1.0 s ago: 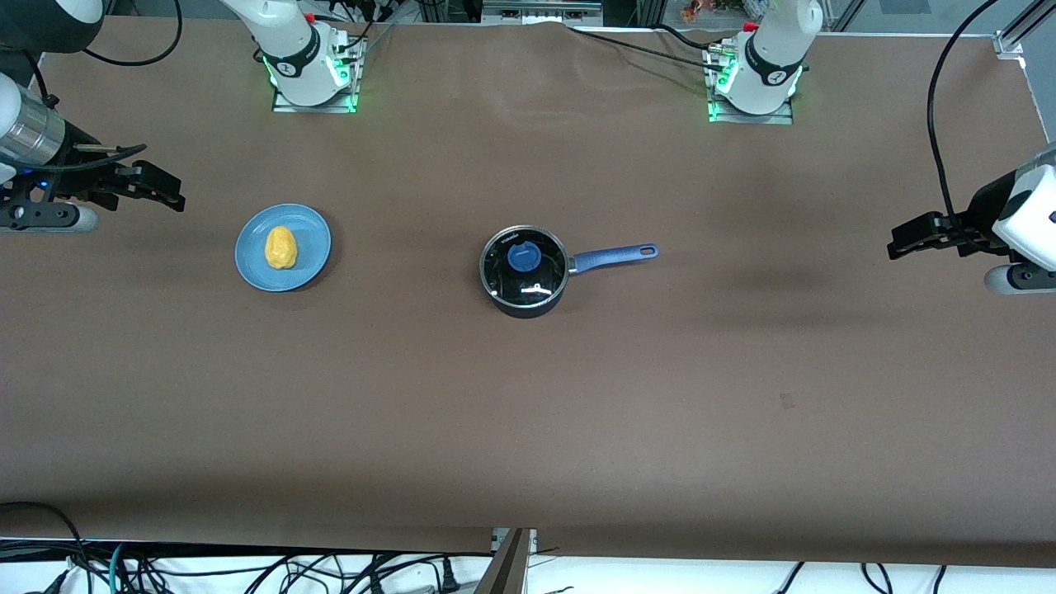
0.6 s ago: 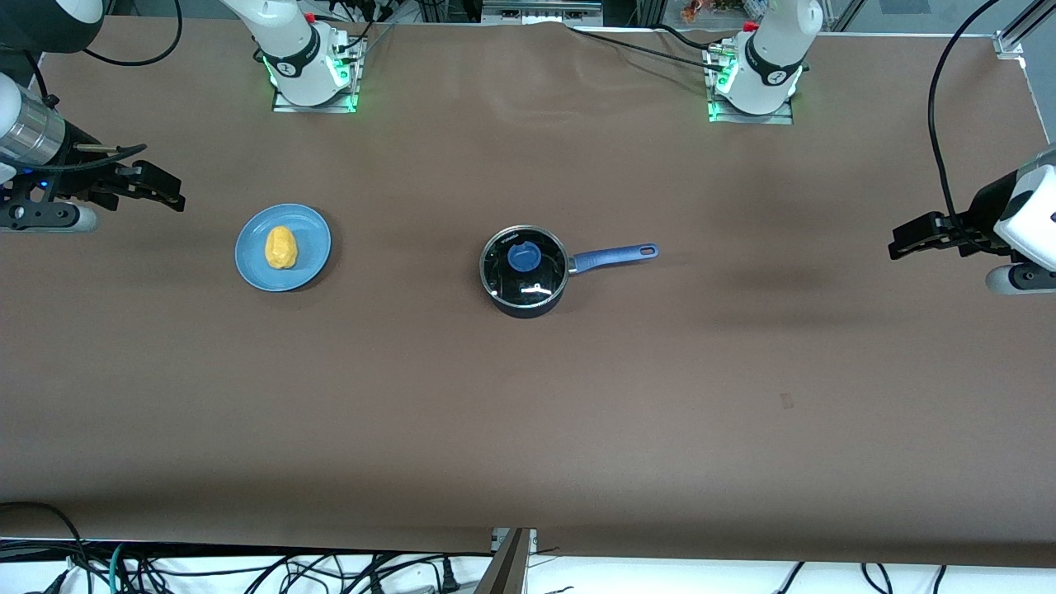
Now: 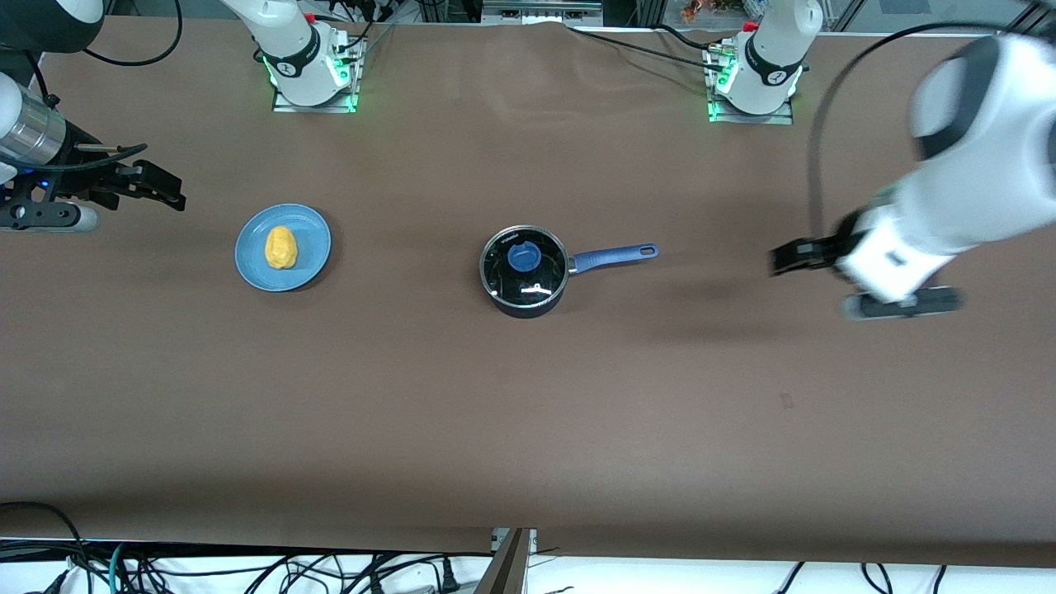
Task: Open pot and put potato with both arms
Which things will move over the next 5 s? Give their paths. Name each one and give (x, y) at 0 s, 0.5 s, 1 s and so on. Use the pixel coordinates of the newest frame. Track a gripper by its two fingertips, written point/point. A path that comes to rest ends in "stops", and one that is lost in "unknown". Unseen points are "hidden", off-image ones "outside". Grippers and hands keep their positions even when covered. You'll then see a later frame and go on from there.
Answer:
glass lid with blue knob: (523, 266) (523, 266) (523, 266) (523, 266) (523, 266) (523, 266) (535, 274) (628, 316) (766, 333) (802, 335) (802, 333)
robot's left gripper: (770, 270)/(827, 266) (587, 288)/(638, 278) (515, 276)/(561, 264) (501, 267)/(546, 256) (501, 264)/(545, 254) (507, 263)/(538, 256) (509, 266)/(540, 260) (600, 303)/(636, 301) (773, 329)/(809, 335) (808, 330)/(840, 337) (794, 326)/(823, 333)
robot's right gripper: (120, 204)/(181, 205) (120, 204)/(181, 205) (120, 204)/(181, 205) (120, 204)/(181, 205) (120, 204)/(181, 204) (120, 204)/(181, 204) (121, 203)/(181, 204) (122, 201)/(182, 202) (172, 217)/(228, 216) (239, 246)/(284, 244) (254, 253)/(297, 249)

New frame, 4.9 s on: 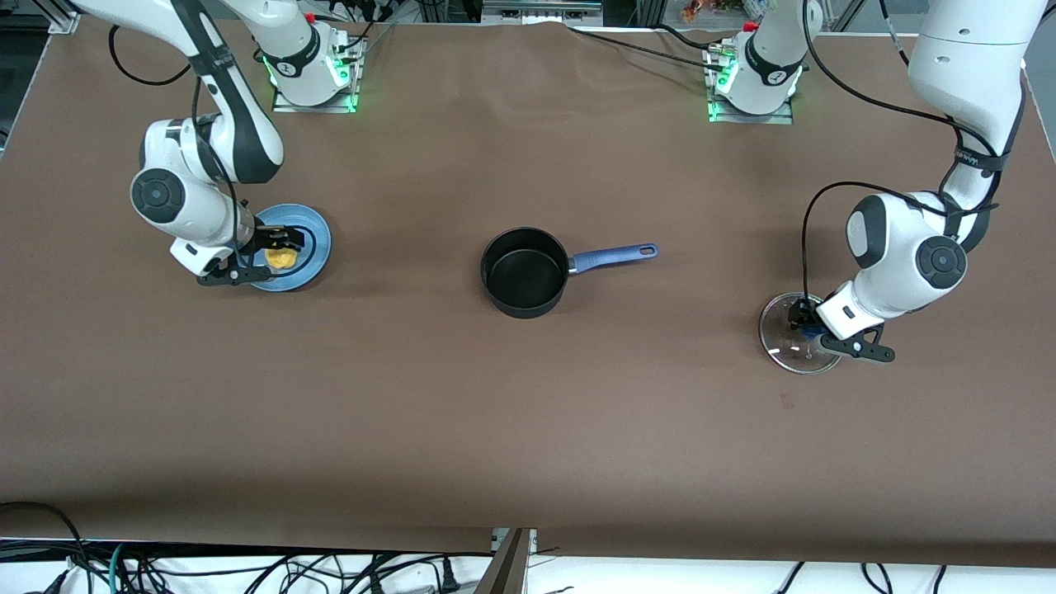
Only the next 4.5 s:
yellow potato: (280, 248) (280, 248) (272, 242) (311, 239) (434, 256) (511, 273) (523, 278) (530, 282) stops
robot's left gripper: (794, 326)/(824, 333) (800, 324)/(843, 332) (854, 289)/(907, 295) (895, 237)/(958, 238) stops
robot's right gripper: (251, 251)/(295, 247) (269, 254)/(301, 251) (261, 253)/(290, 250) (273, 245)/(306, 243) (419, 260)/(450, 265) (510, 275)/(538, 279) (507, 280)/(535, 284) (502, 278)/(544, 283) (438, 270)/(489, 280) (276, 260)/(337, 262)

